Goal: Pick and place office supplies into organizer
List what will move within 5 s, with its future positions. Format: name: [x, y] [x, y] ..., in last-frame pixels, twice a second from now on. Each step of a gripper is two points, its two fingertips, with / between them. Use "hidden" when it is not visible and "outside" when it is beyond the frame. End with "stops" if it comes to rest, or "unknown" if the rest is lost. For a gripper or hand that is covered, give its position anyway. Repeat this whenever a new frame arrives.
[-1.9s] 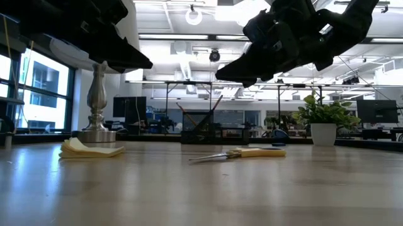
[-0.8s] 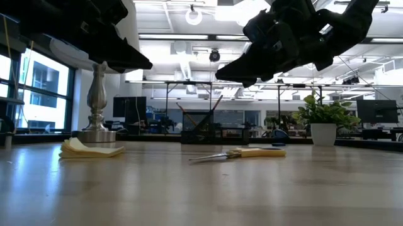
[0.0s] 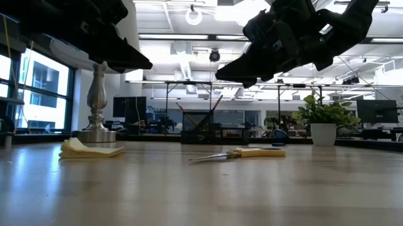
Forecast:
yellow-handled scissors: [242, 154] [242, 154] [242, 154] [242, 154] [242, 154] [241, 154] [238, 153] [236, 153] [225, 121] [232, 116] [234, 139]
robot's right gripper: [218, 74]/[216, 76] [218, 74]/[216, 76] [221, 76]/[219, 79] [263, 126]/[260, 127] [261, 124]/[253, 123] [262, 132]/[255, 131] [266, 157]/[259, 154] [267, 155]/[264, 154] [253, 119]/[253, 119] [253, 105]/[253, 105] [255, 107]/[255, 107]

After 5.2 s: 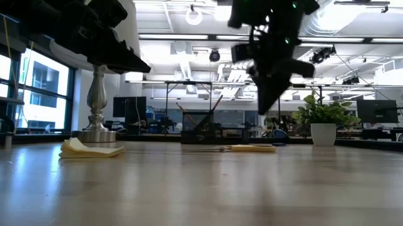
yellow-handled scissors: [236, 149] [236, 149] [237, 149] [239, 149] [239, 148] [234, 148] [233, 148] [233, 148] [234, 148] [236, 143] [234, 117]
robot's left gripper: [150, 70]/[147, 68] [150, 69]/[147, 67] [150, 69]/[147, 67] [150, 70]/[147, 67] [150, 70]/[147, 67] [150, 70]/[147, 67] [149, 72]/[146, 70] [149, 71]/[146, 69] [150, 70]/[146, 68] [151, 67]/[148, 65] [160, 59]/[157, 55]
robot's right gripper: [261, 114]/[261, 114] [269, 147]/[267, 145] [272, 154]/[269, 152] [272, 154]/[271, 153] [274, 142]/[274, 142] [251, 97]/[251, 97] [261, 129]/[261, 129] [256, 141]/[255, 140] [259, 151]/[258, 149] [259, 150]/[259, 150] [248, 100]/[248, 100]

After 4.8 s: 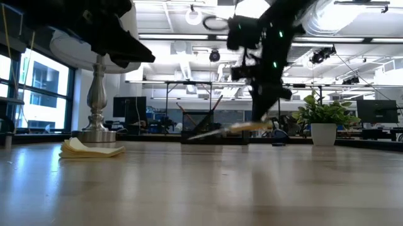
yellow-handled scissors: [236, 129] [231, 99] [227, 79] [226, 98] [239, 137] [243, 146] [244, 146] [245, 146] [245, 146] [250, 146] [254, 137]
robot's left gripper: [154, 60]/[151, 56] [171, 60]/[168, 51] [206, 80]/[202, 60] [205, 102]/[204, 83] [205, 106]/[204, 88] [186, 129]/[186, 119] [177, 133]/[174, 120] [177, 131]/[173, 118] [184, 126]/[181, 113] [187, 123]/[183, 111] [191, 119]/[186, 108]
robot's right gripper: [254, 124]/[254, 123] [245, 70]/[245, 70] [242, 65]/[242, 65] [243, 65]/[243, 65] [243, 74]/[243, 74] [237, 126]/[233, 123] [234, 138]/[227, 134] [237, 127]/[233, 123] [253, 135]/[257, 135] [257, 151]/[262, 150] [256, 148]/[256, 148]

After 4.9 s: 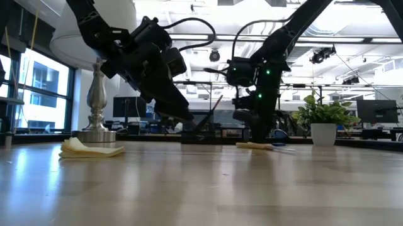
yellow-handled scissors: [261, 146] [225, 100] [209, 72] [206, 85] [201, 97] [195, 105] [191, 107] [192, 106] [196, 102] [202, 110] [203, 110]
robot's left gripper: [191, 119]/[187, 107] [185, 94]/[179, 82] [170, 44]/[165, 32] [176, 32]/[173, 19] [174, 38]/[170, 23] stops
robot's right gripper: [256, 150]/[257, 150] [225, 99]/[225, 99] [214, 57]/[214, 57] [204, 67]/[205, 66] [203, 82]/[204, 82] [196, 81]/[198, 80] [191, 91]/[193, 89] [193, 84]/[198, 76] [204, 89]/[209, 83] [213, 101]/[220, 94] [221, 97]/[227, 91]

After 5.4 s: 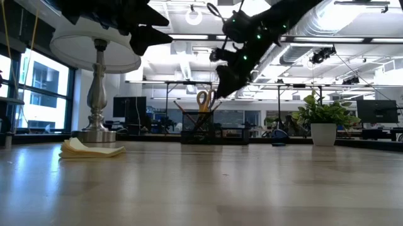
robot's left gripper: [172, 40]/[168, 25] [163, 44]/[160, 31] [145, 44]/[140, 33] stops
robot's right gripper: [215, 97]/[222, 96] [209, 74]/[216, 80] [238, 104]/[250, 103] [272, 131]/[281, 131] [272, 137]/[282, 135] [267, 144]/[277, 142] [270, 152]/[281, 152] [285, 140]/[293, 144] [284, 138]/[294, 136] [277, 150]/[287, 146] [284, 150]/[291, 147]

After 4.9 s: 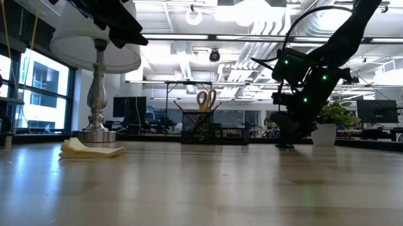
small blue eraser: [285, 146] [283, 143] [263, 118] [226, 105] [200, 124] [199, 129] [198, 137] [198, 139] [198, 139] [198, 139] hidden
robot's left gripper: [146, 43]/[141, 31] [146, 44]/[141, 32] [146, 44]/[141, 32] [148, 41]/[142, 29] [145, 44]/[140, 32] [145, 44]/[140, 32] [145, 45]/[139, 33] [142, 48]/[136, 37] [128, 61]/[121, 49] [119, 72]/[112, 62] [115, 75]/[109, 64]
robot's right gripper: [283, 149]/[291, 146] [284, 150]/[288, 149] [260, 119]/[263, 121] [214, 89]/[217, 91] [196, 120]/[198, 119] [198, 122]/[200, 121] [197, 124]/[202, 122] [190, 115]/[195, 115] [165, 103]/[173, 112] [119, 131]/[135, 147] [109, 135]/[128, 152]

